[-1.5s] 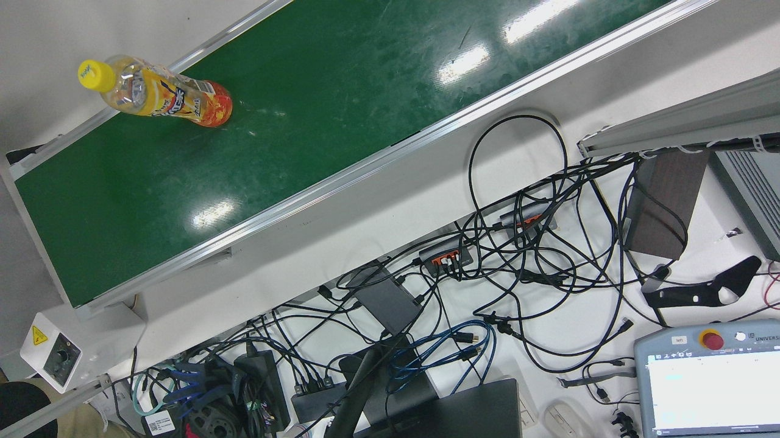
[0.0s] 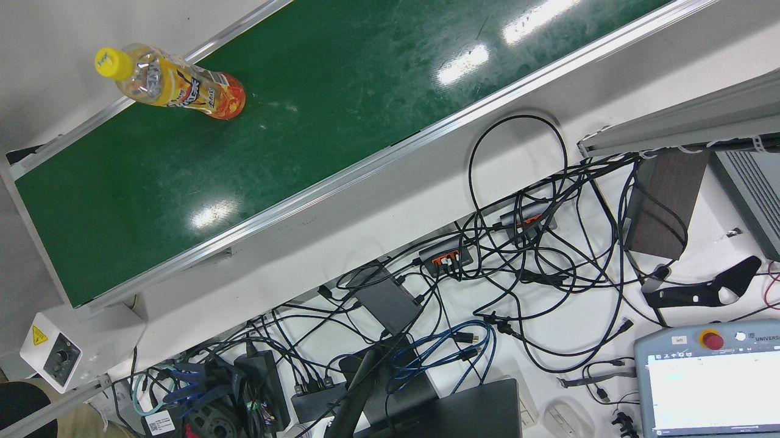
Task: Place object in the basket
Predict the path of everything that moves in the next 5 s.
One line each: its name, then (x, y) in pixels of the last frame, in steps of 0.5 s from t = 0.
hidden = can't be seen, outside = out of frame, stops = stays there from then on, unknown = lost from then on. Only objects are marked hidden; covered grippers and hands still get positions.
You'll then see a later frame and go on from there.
yellow-capped drink bottle: (172, 84) (177, 81) (181, 78) (186, 75) (191, 72) (196, 69) (201, 66) (205, 63) (210, 60) (216, 57) (221, 54)

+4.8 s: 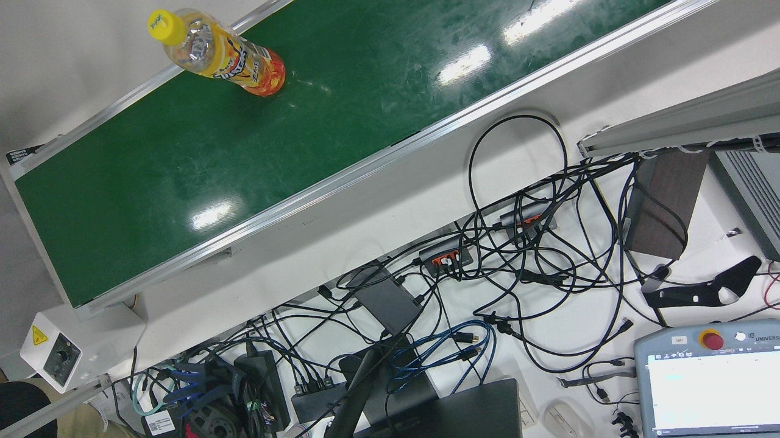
yellow-capped drink bottle: (219, 55) (224, 52) (229, 49) (234, 46) (239, 42) (245, 39) (250, 36) (256, 33) (261, 29) (266, 26) (271, 23)

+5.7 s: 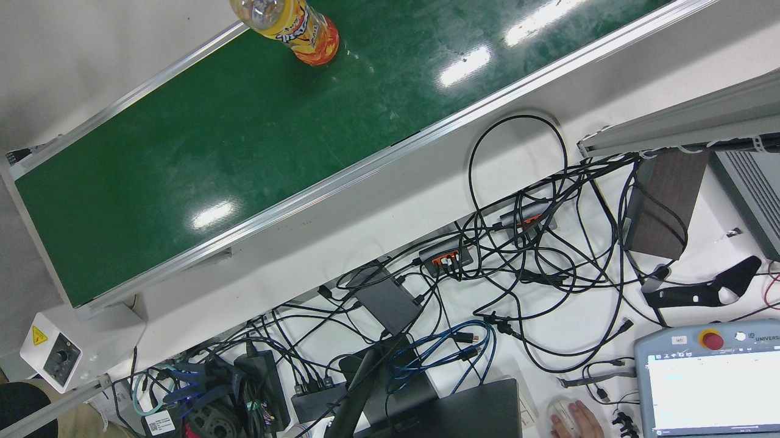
yellow-capped drink bottle: (279, 18) (285, 15) (291, 11) (296, 8) (301, 5) (307, 3) (312, 1) (318, 0) (324, 0) (330, 0) (335, 0)

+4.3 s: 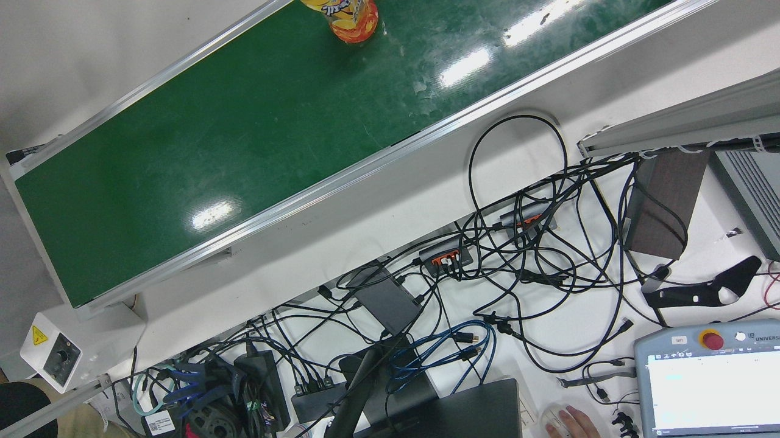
yellow-capped drink bottle: (328, 0) (333, 0) (338, 0) (343, 0) (350, 0) (356, 0) (362, 0) (368, 0) (374, 0) (380, 0) (386, 0)

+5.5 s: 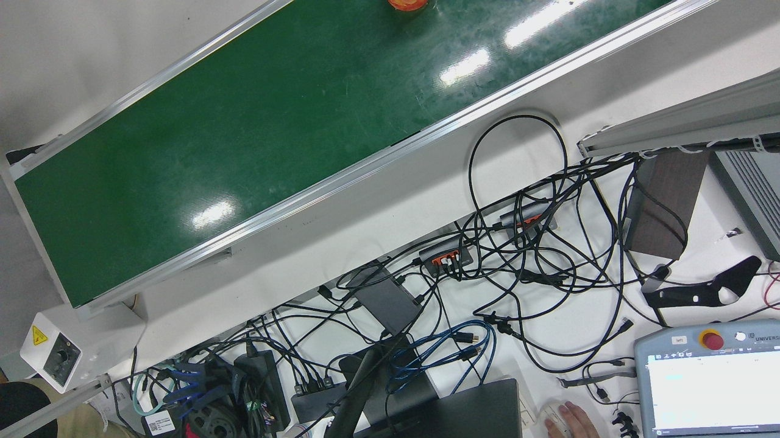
yellow-capped drink bottle: (392, 0) (398, 0) (405, 0) (408, 0) hidden hidden hidden hidden hidden hidden hidden

